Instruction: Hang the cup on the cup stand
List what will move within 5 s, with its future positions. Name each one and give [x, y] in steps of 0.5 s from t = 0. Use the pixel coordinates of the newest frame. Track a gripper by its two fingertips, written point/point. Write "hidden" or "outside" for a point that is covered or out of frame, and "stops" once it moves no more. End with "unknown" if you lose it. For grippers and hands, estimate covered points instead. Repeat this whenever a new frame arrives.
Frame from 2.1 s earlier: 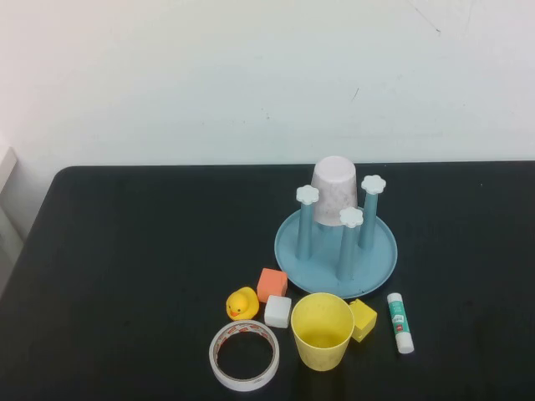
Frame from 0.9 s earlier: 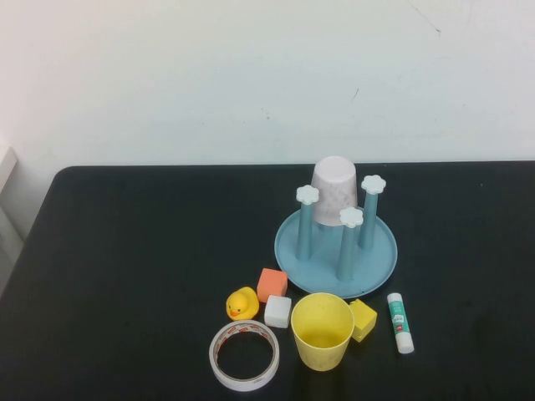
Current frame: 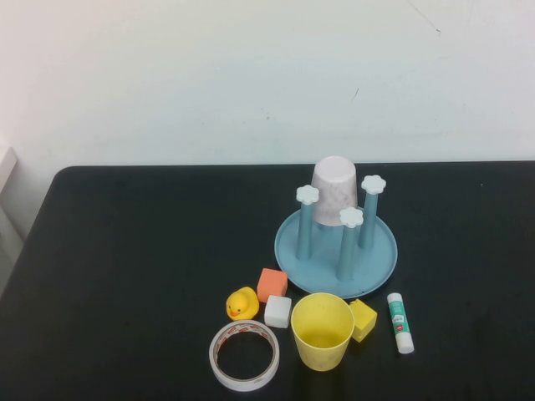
yellow plastic cup: [323, 331] [323, 331] [323, 331] [323, 331] [323, 331] [323, 331] [322, 326] [304, 302] [245, 317] [179, 287] [148, 257]
robot's left gripper: outside outside [28, 337]/[28, 337] [131, 301]/[131, 301] [259, 298]/[267, 307] [300, 310]/[333, 330] [320, 340]/[324, 342] [311, 296]/[312, 297] [238, 296]/[239, 297] [186, 276]/[187, 277] [105, 216]/[107, 217]

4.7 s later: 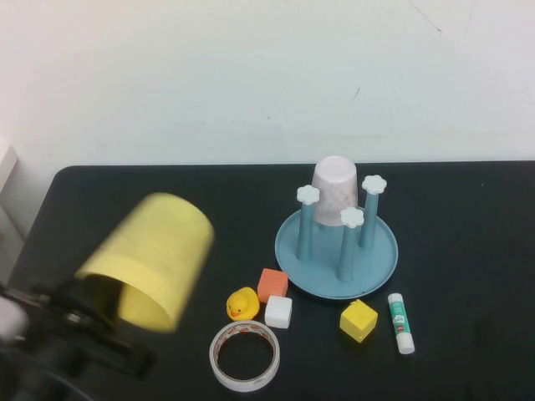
yellow plastic cup: [149, 261] [147, 254] [148, 252] [144, 250] [136, 246] [133, 244] [145, 216] [249, 134] [304, 158] [298, 165] [306, 202]
robot's left gripper: [136, 241]/[137, 241] [123, 222]/[125, 223] [128, 224]/[130, 225] [127, 224]/[129, 224] [117, 219]/[118, 220] [112, 217]/[114, 218] [94, 210]/[131, 225] [123, 251]/[134, 256] [113, 302]/[113, 302] stops
robot's right gripper: outside [507, 364]/[507, 365] [369, 210]/[380, 252] [187, 183]/[224, 225] [127, 175]/[170, 217] [89, 187]/[138, 227] [98, 174]/[141, 202] [227, 92]/[262, 91] [274, 157]/[307, 130] [268, 157]/[301, 136] [275, 171]/[312, 153]

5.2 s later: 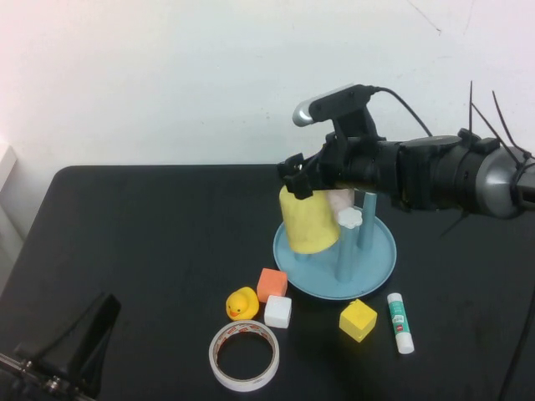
yellow plastic cup: [308, 217] [298, 216] stops
robot's left gripper: [114, 302]/[115, 303] [124, 309]/[124, 309] [111, 301]/[112, 301] [123, 316]/[123, 316] [134, 338]/[134, 338] [143, 368]/[143, 368] [144, 395]/[144, 395] [81, 371]/[81, 371] outside outside [1, 382]/[1, 382]
robot's right gripper: [281, 171]/[323, 153] [306, 64]/[326, 59] [442, 60]/[442, 60] outside outside outside outside outside outside outside outside

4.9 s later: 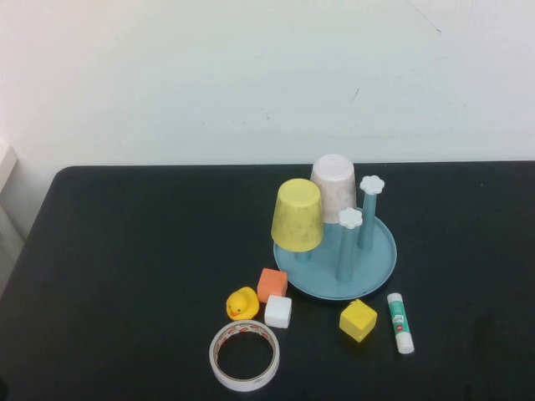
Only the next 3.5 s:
robot's left gripper: [0, 381]/[0, 381] [0, 382]/[0, 382] [1, 384]/[1, 384] [3, 386]/[3, 386] [3, 386]/[3, 386] outside outside outside

